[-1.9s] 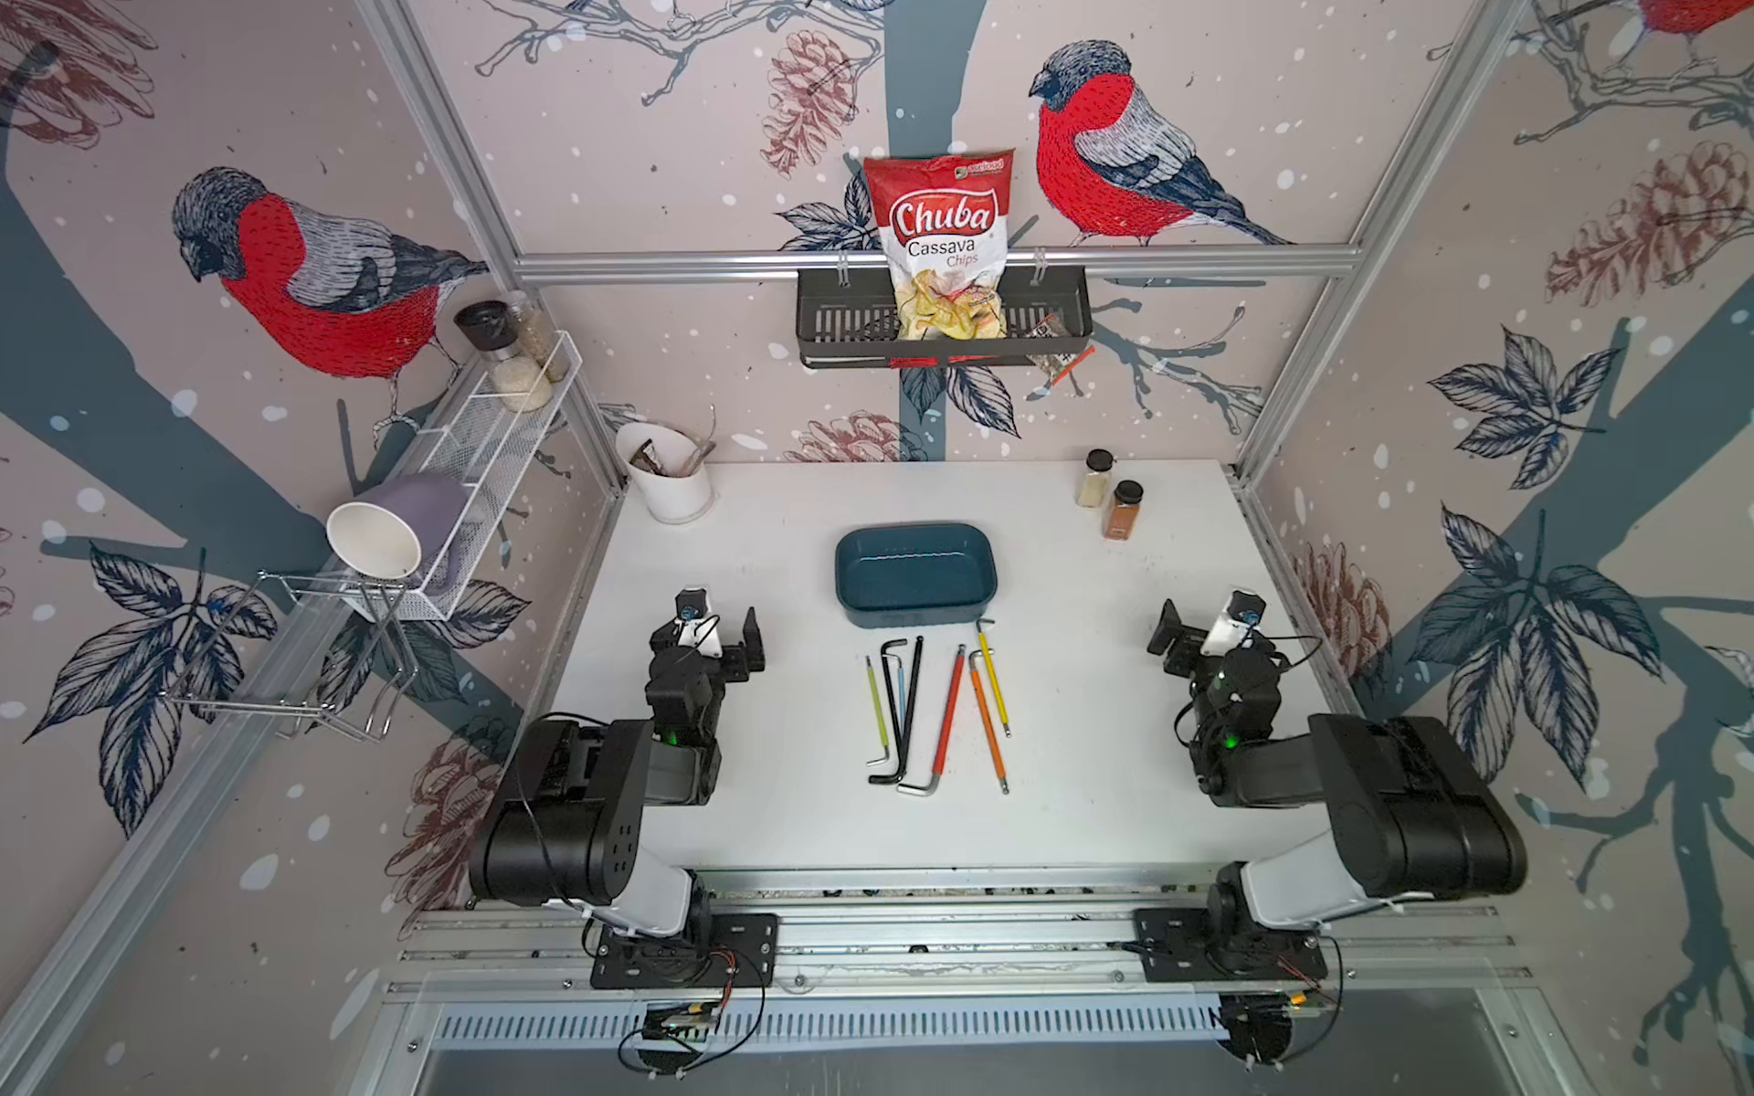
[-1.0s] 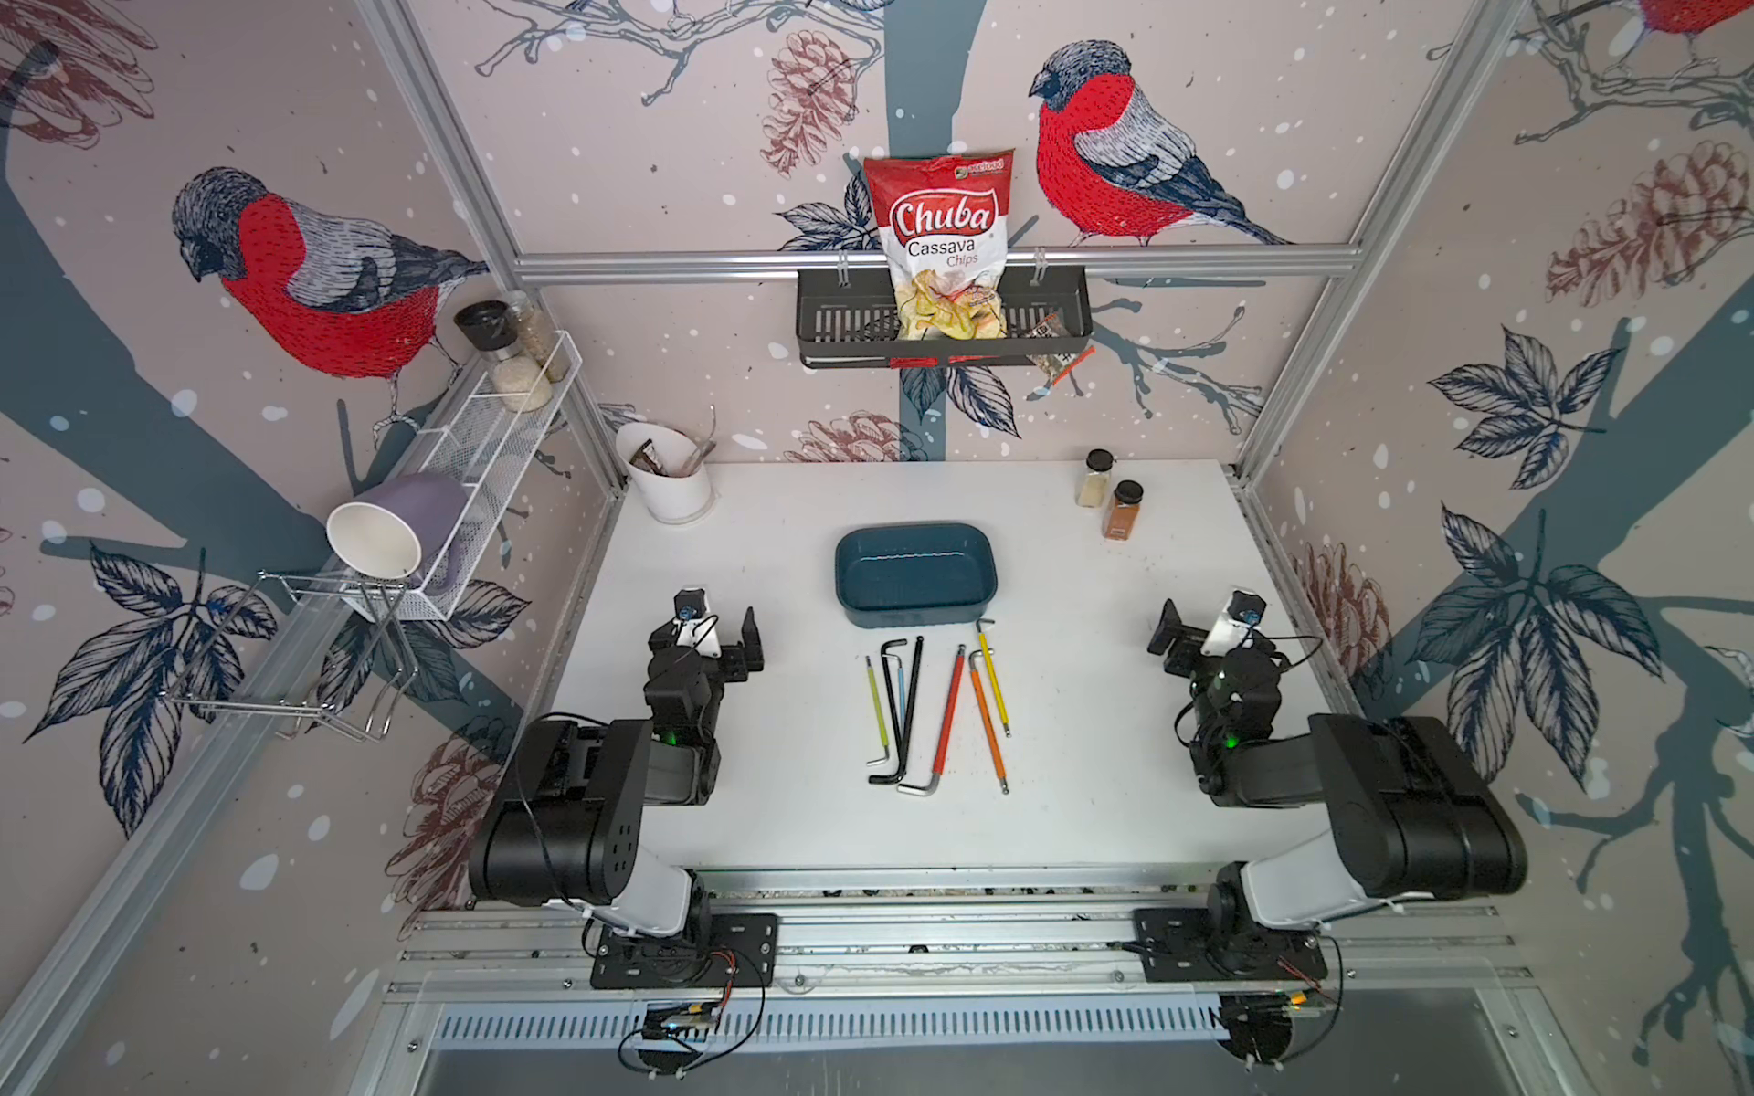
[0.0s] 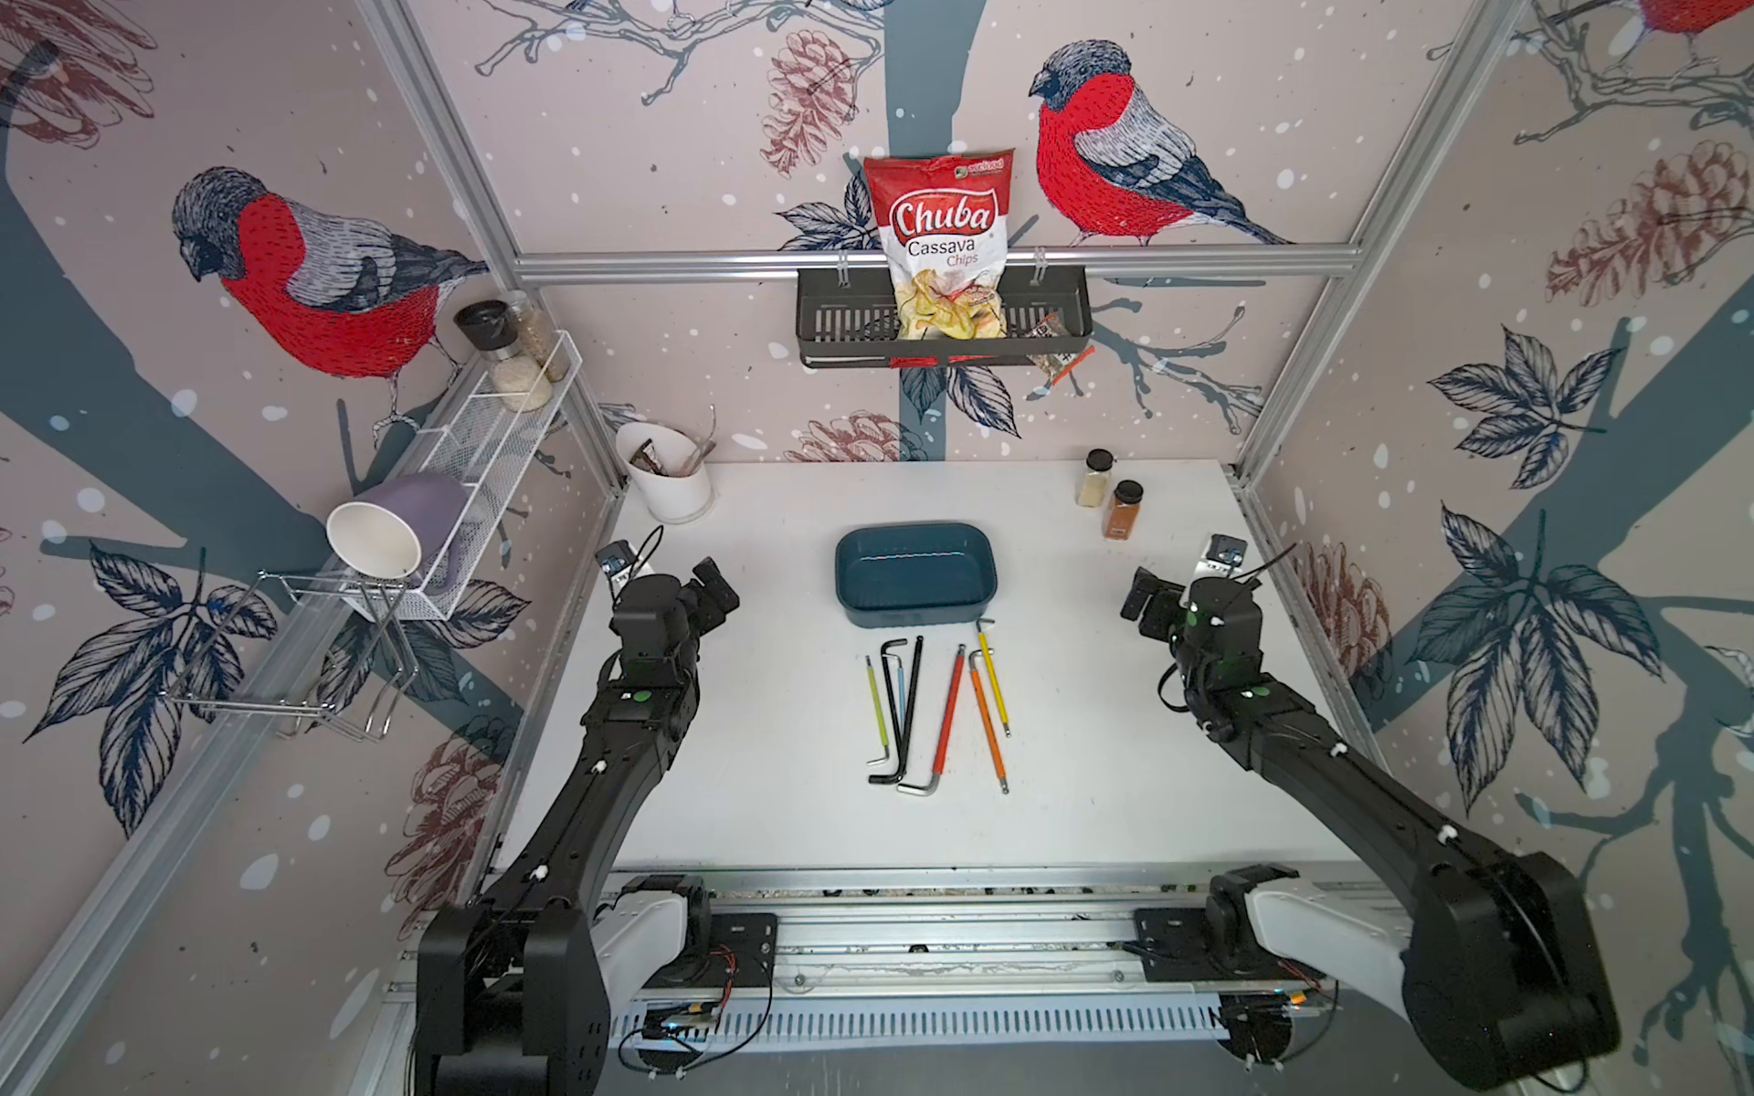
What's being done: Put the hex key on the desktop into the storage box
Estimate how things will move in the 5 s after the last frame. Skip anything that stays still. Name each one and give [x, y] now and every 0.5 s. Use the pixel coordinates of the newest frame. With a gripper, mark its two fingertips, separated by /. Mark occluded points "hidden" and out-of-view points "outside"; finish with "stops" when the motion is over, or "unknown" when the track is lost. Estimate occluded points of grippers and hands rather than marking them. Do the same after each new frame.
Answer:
robot's left gripper: [652, 597]/[709, 563] [713, 627]/[764, 595] [759, 628]/[809, 602] [763, 637]/[813, 611] [761, 629]/[811, 605] [758, 631]/[809, 605] [757, 636]/[809, 610] stops
robot's right gripper: [1138, 573]/[1208, 591] [1042, 610]/[1099, 615] [980, 649]/[1020, 648] [979, 666]/[1011, 665] [1006, 674]/[1011, 675] [1018, 637]/[1019, 637] [1007, 626]/[1023, 627] [991, 666]/[1010, 665] [993, 669]/[1012, 667] [996, 663]/[999, 663] [1026, 668]/[1030, 669]

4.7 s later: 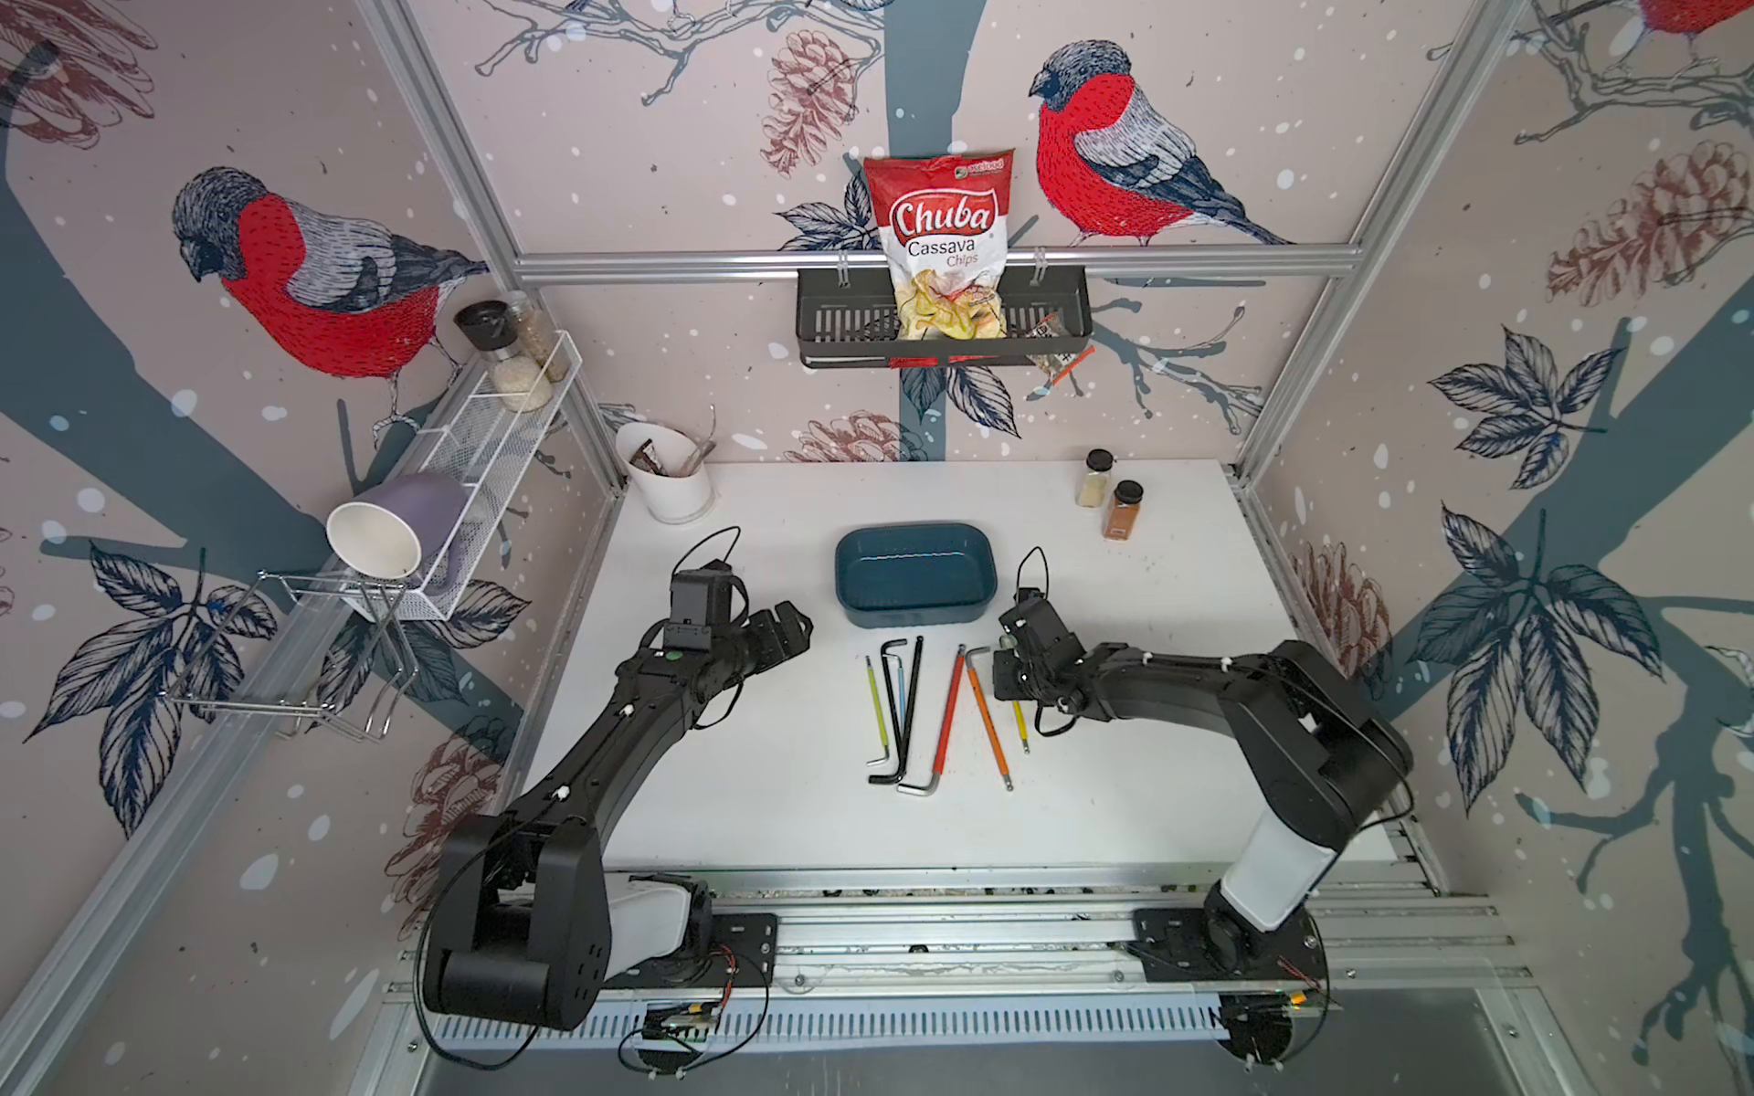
yellow hex key: [1014, 696] [1000, 649] [987, 601] [967, 573] [940, 573] [922, 579] stops
robot's left gripper: [759, 650]/[809, 624] [758, 646]/[809, 621] [759, 637]/[810, 612] [761, 639]/[812, 612] [762, 641]/[813, 614] [766, 636]/[816, 609] [758, 616]/[810, 592] [742, 605]/[798, 584] [720, 631]/[778, 609] stops
robot's right gripper: [1006, 673]/[1011, 673] [1031, 647]/[1036, 647] [999, 573]/[1004, 573] [938, 539]/[942, 537] [914, 561]/[917, 558] [897, 569]/[908, 556] [898, 568]/[930, 541] [943, 587]/[986, 571] [959, 633]/[1001, 628] [962, 677]/[1004, 675] [959, 700]/[999, 696]

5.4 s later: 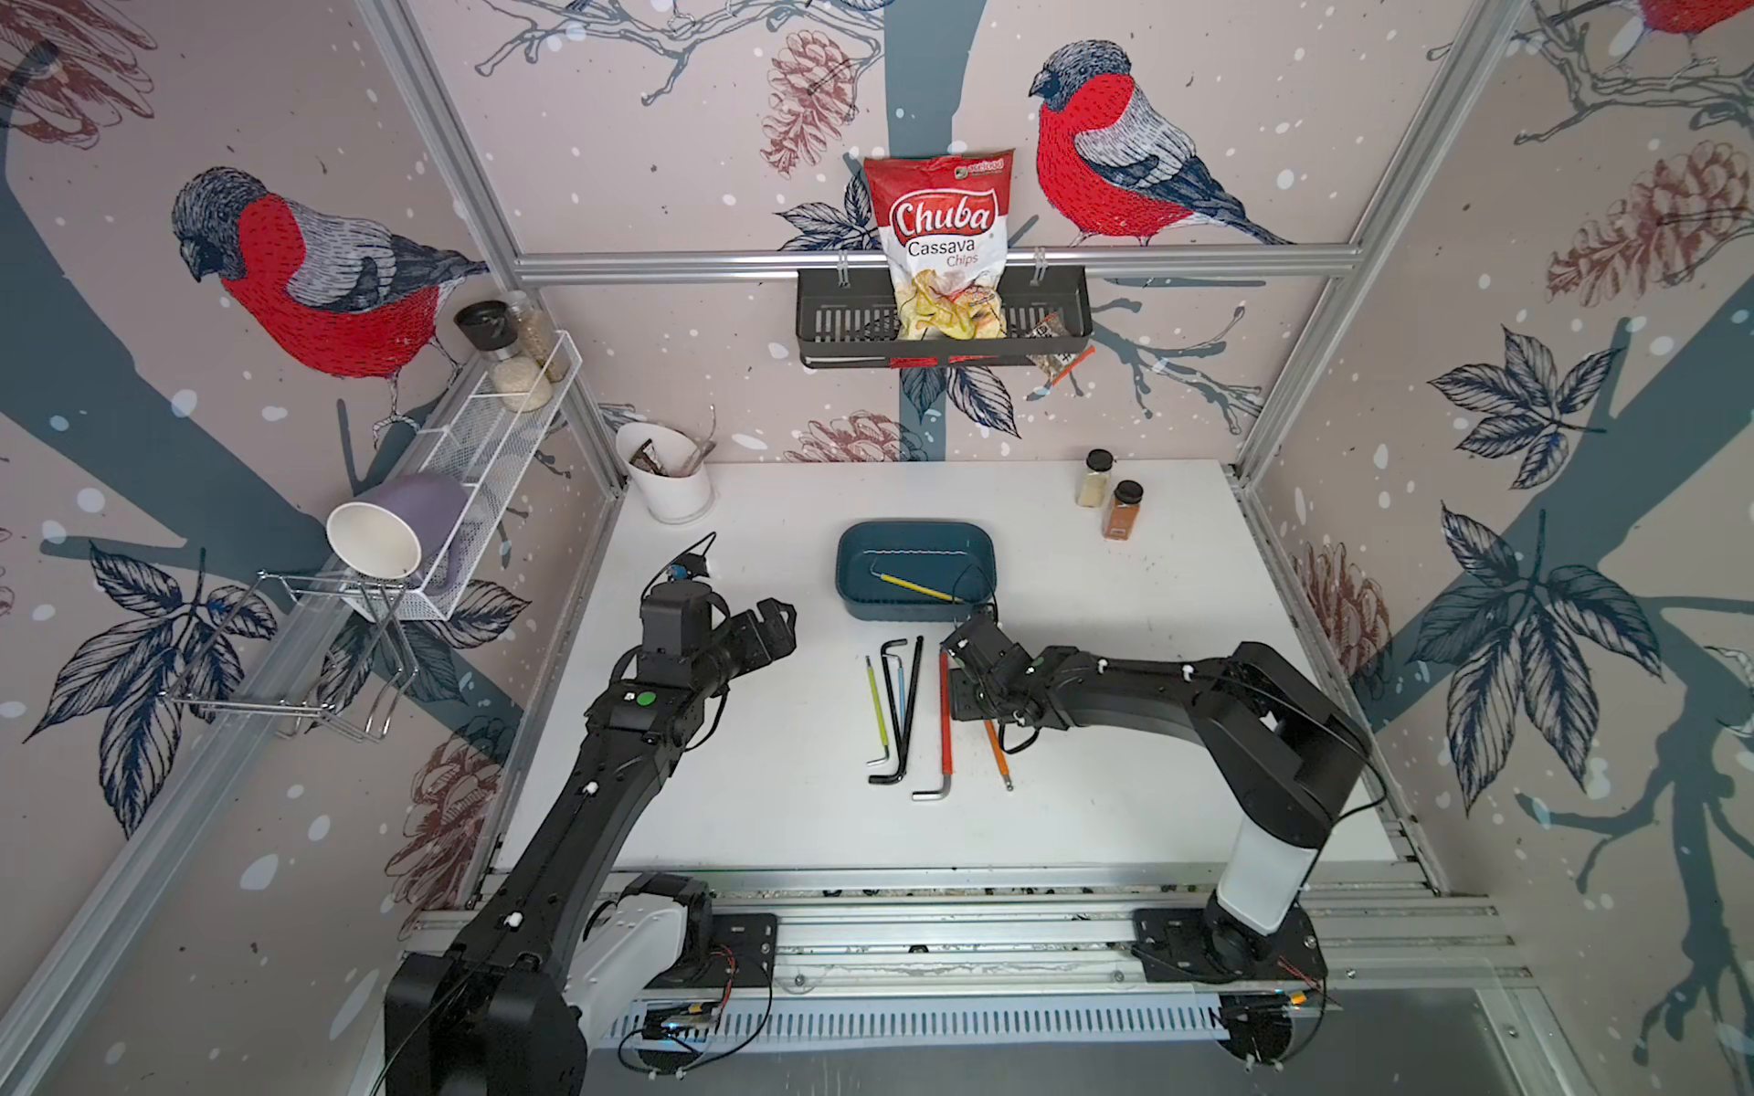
orange hex key: [987, 718] [987, 718] [995, 732] [1010, 736] [1005, 704] [997, 669] [987, 616] [956, 578] [942, 569] [933, 575] [920, 581]
robot's right gripper: [956, 700]/[995, 696] [963, 691]/[983, 690] [976, 696]/[981, 696] [995, 702]/[1002, 701] [987, 656]/[993, 655] [970, 620]/[976, 619] [954, 578]/[959, 576] [919, 548]/[924, 545] [903, 540]/[907, 536] [892, 561]/[895, 557] [879, 566]/[885, 560]

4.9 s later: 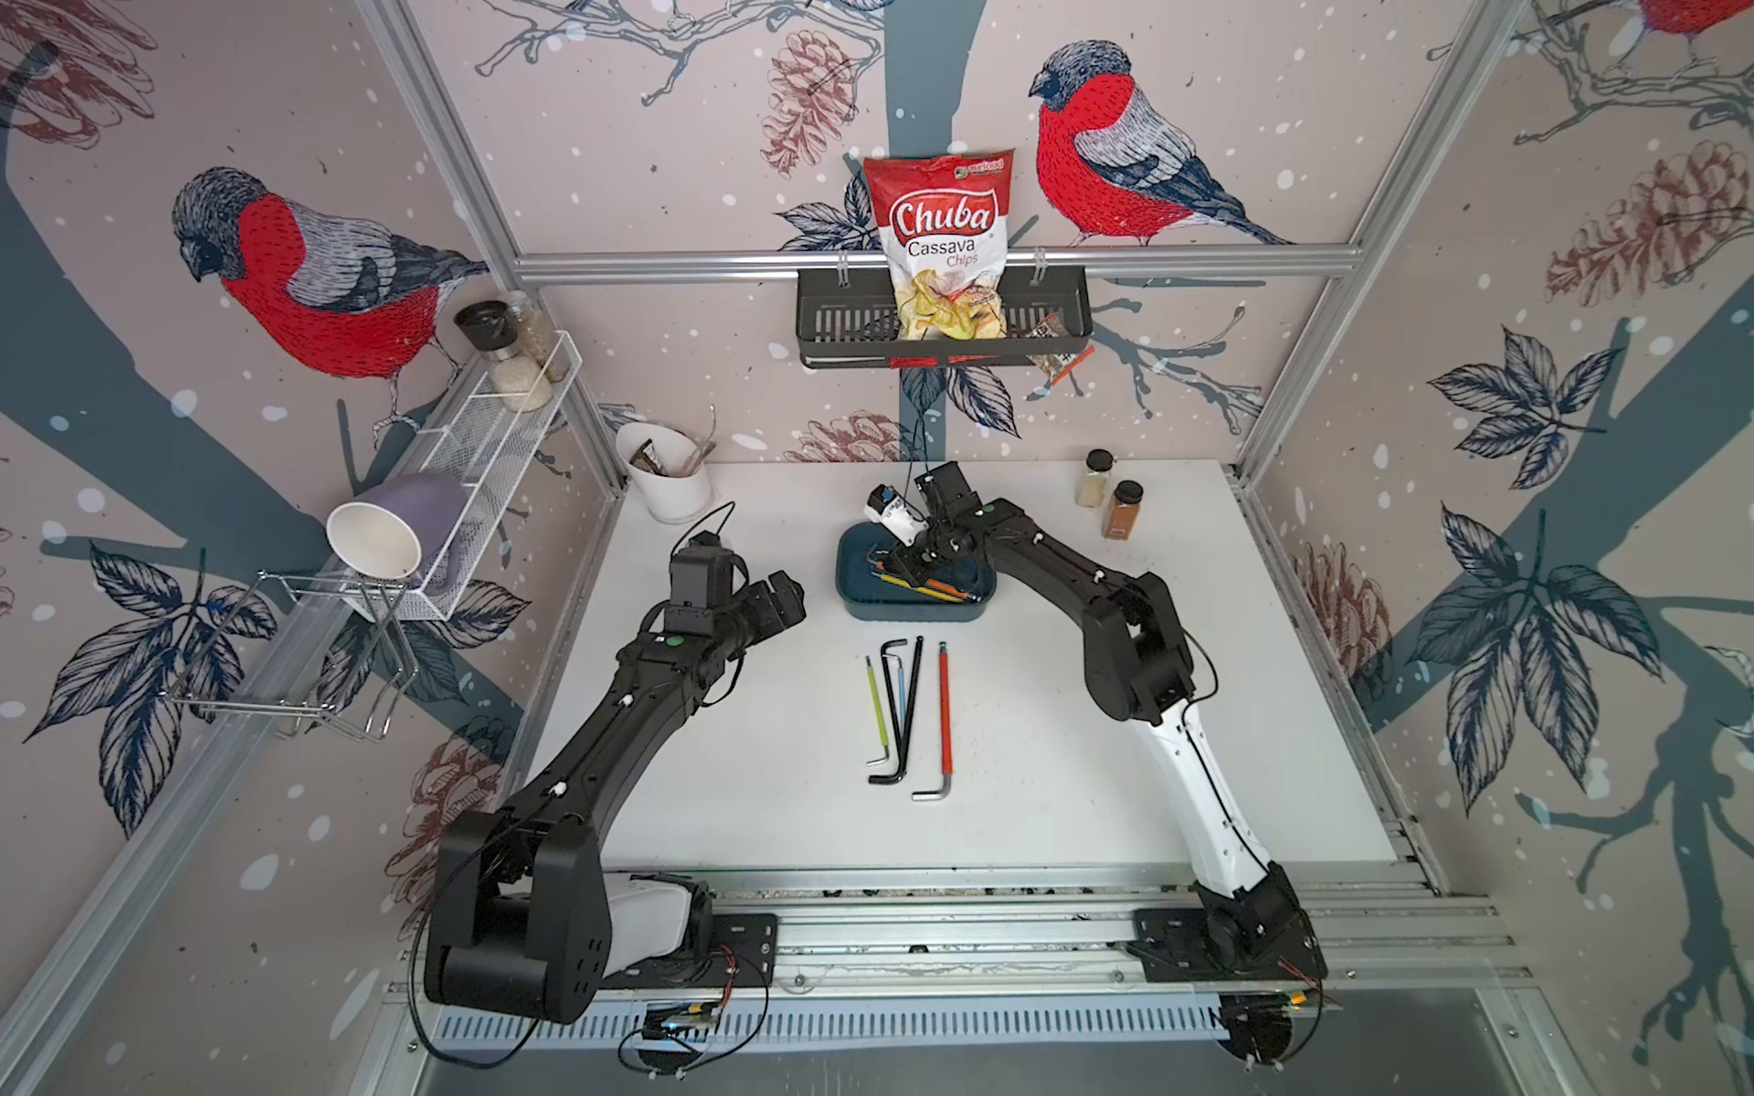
robot's left gripper: [747, 616]/[800, 590] [742, 621]/[796, 595] [731, 606]/[787, 584] [717, 620]/[774, 593] [735, 633]/[791, 607] [733, 631]/[788, 604] [742, 638]/[797, 613] [745, 639]/[800, 615] [752, 644]/[805, 620] stops
robot's right gripper: [883, 567]/[887, 563] [869, 560]/[892, 538] [881, 571]/[911, 548] [922, 614]/[962, 599] [944, 648]/[988, 644] [929, 661]/[973, 661] [920, 683]/[963, 685] [924, 691]/[968, 692] [935, 696]/[978, 700] [929, 710]/[968, 709] [934, 703]/[954, 702]

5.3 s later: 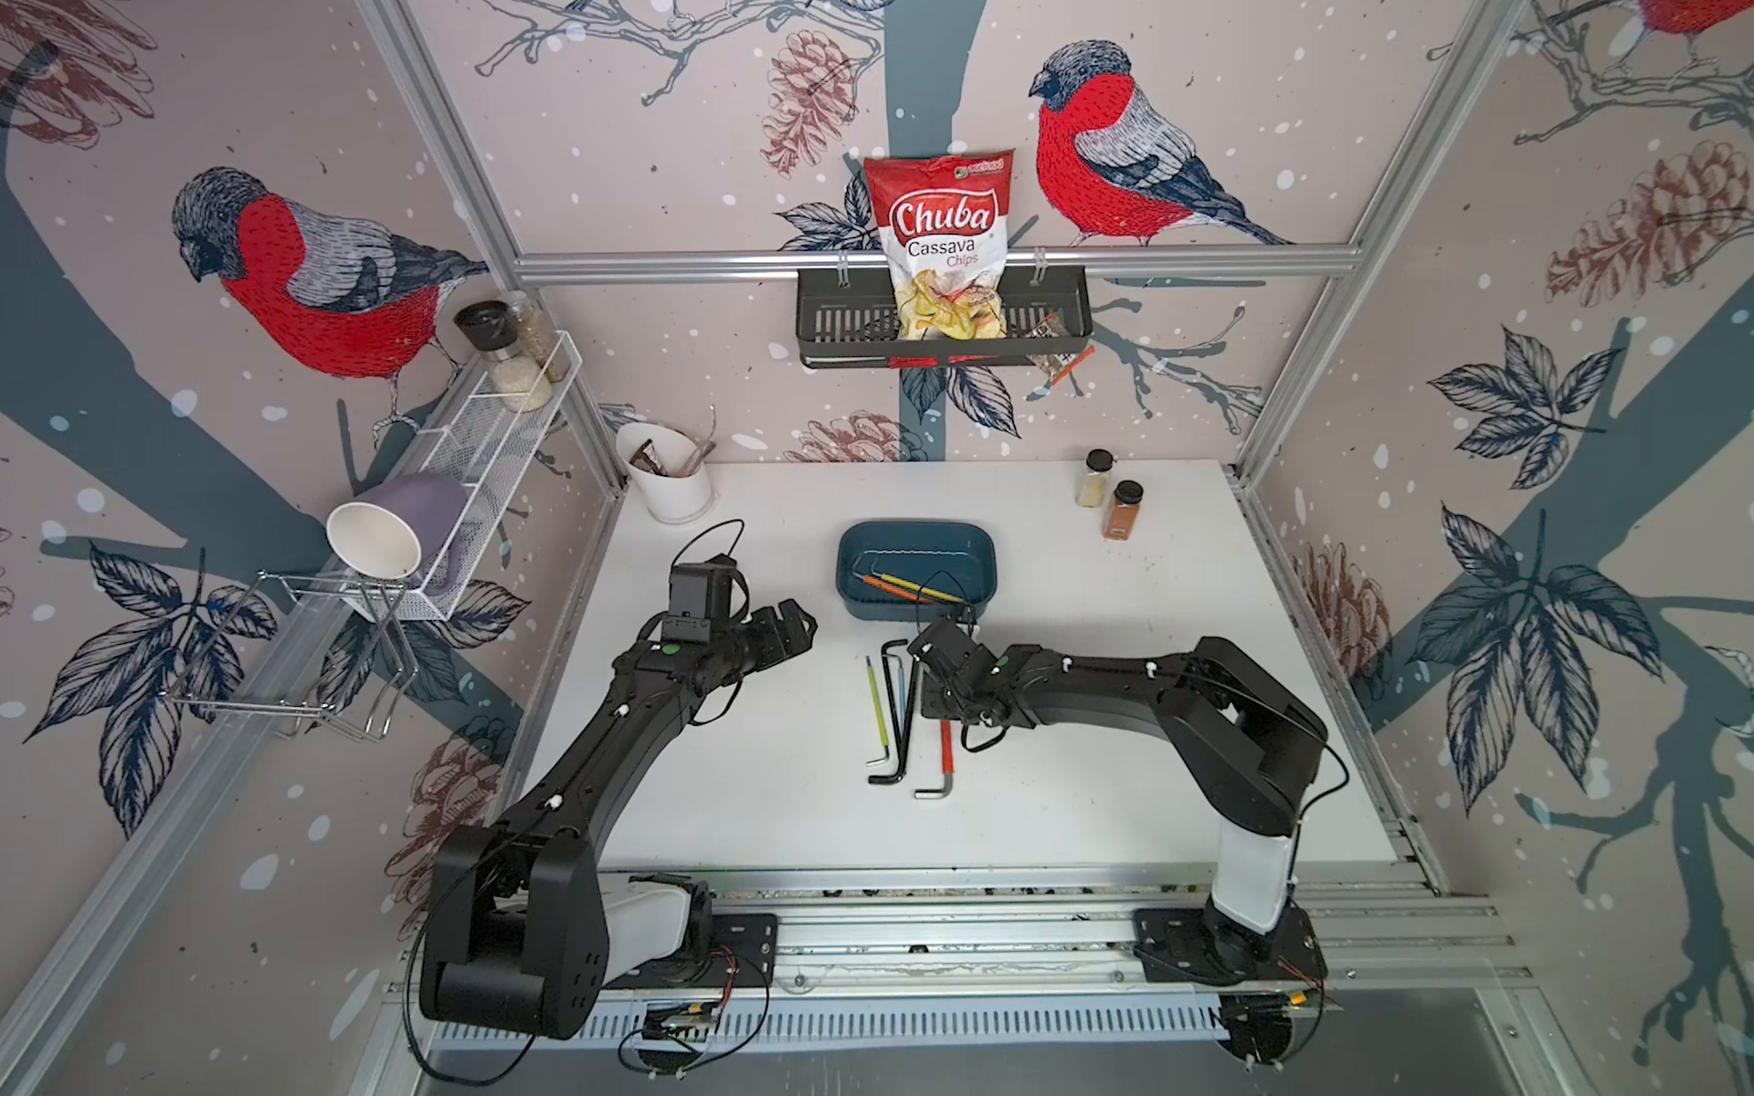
red hex key: [943, 726] [960, 711] [969, 689] [949, 643] [929, 596] [913, 561] [913, 565] [913, 565] [917, 573] stops
robot's left gripper: [761, 647]/[813, 624] [761, 648]/[813, 624] [761, 648]/[813, 624] [741, 635]/[796, 611] [731, 636]/[785, 608] stops
robot's right gripper: [943, 699]/[947, 699] [965, 696]/[973, 696] [962, 644]/[970, 645] [953, 563]/[960, 566] [927, 539]/[931, 544] [924, 536]/[927, 542] [937, 537]/[939, 544] [937, 536]/[939, 543] [927, 533]/[935, 562] [922, 500]/[938, 531] [986, 547]/[1015, 569]

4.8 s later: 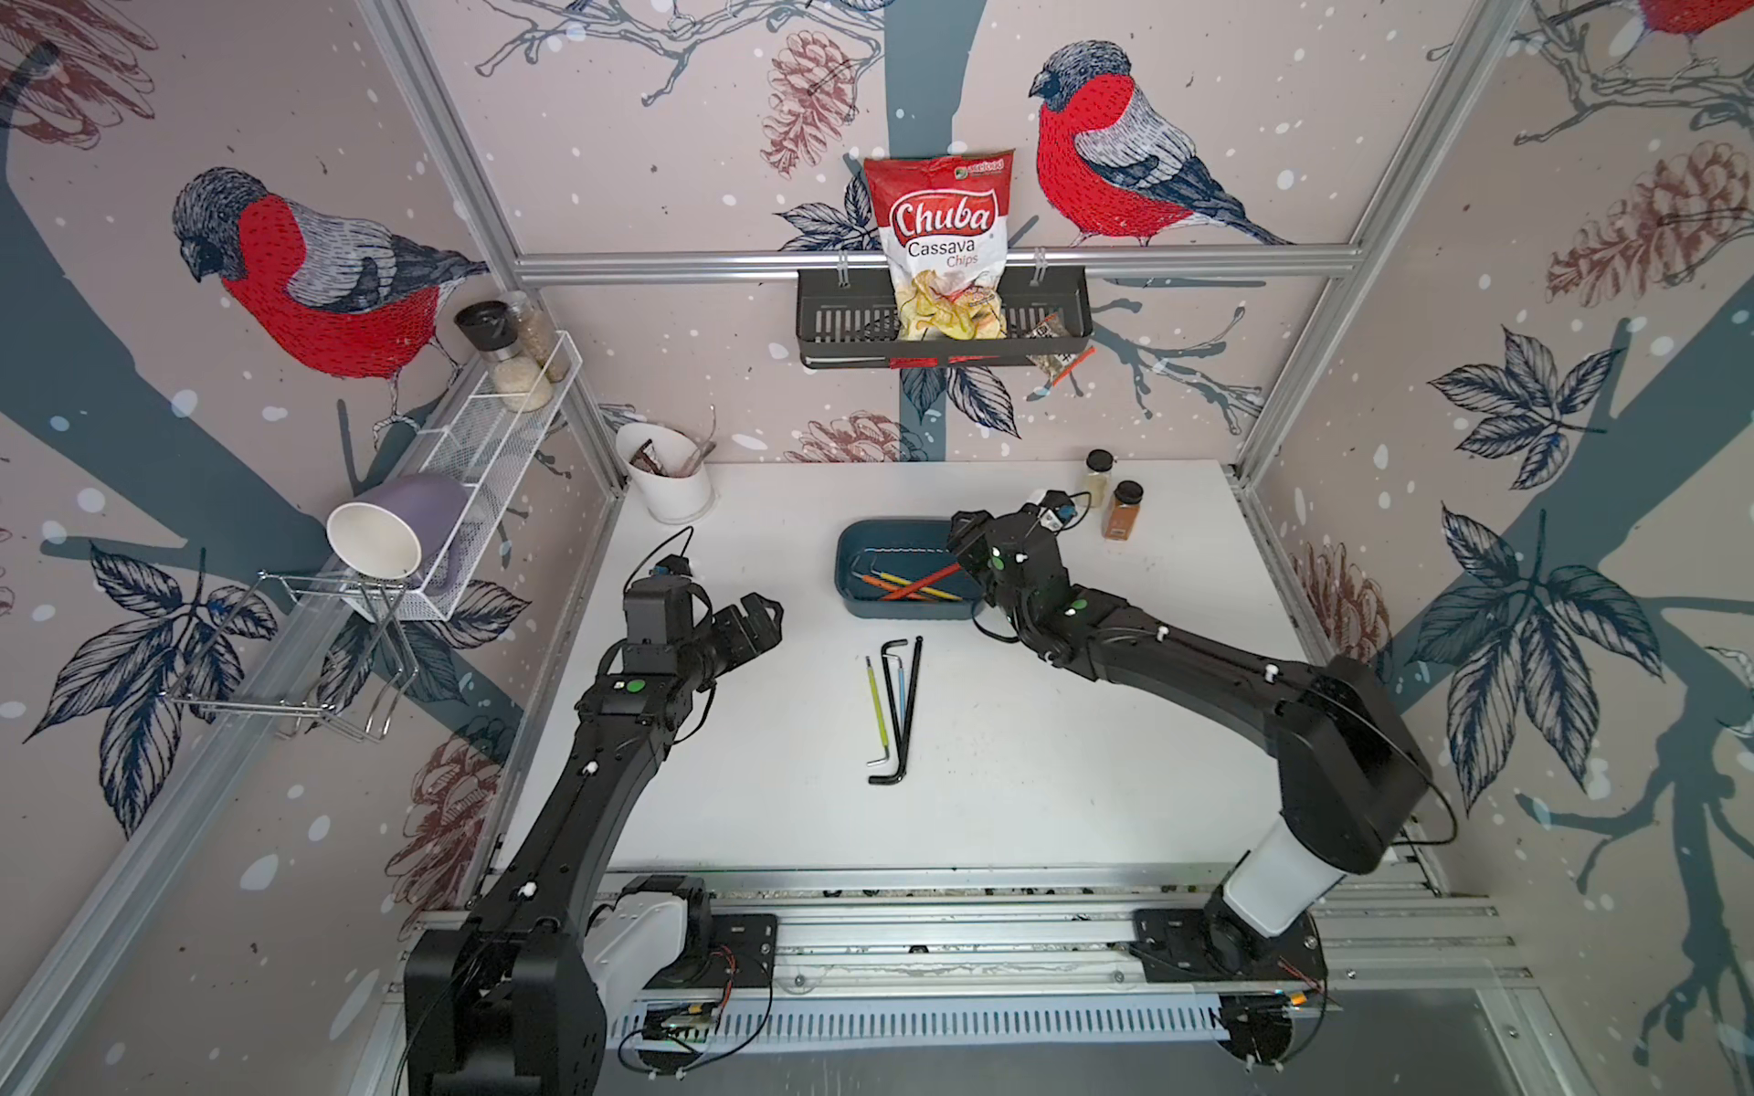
robot's left gripper: [727, 636]/[779, 608] [721, 635]/[773, 606] [696, 635]/[751, 603] [678, 610]/[734, 573] [689, 612]/[748, 583] [712, 638]/[771, 613] stops
robot's right gripper: [957, 515]/[982, 540] [1019, 571]/[1054, 587] [1033, 619]/[1075, 623] [970, 622]/[1014, 619] [924, 606]/[971, 605] [888, 652]/[930, 657] [892, 680]/[932, 686] [909, 682]/[948, 686] [951, 678]/[985, 684] [978, 681]/[1012, 691] [936, 675]/[965, 683]

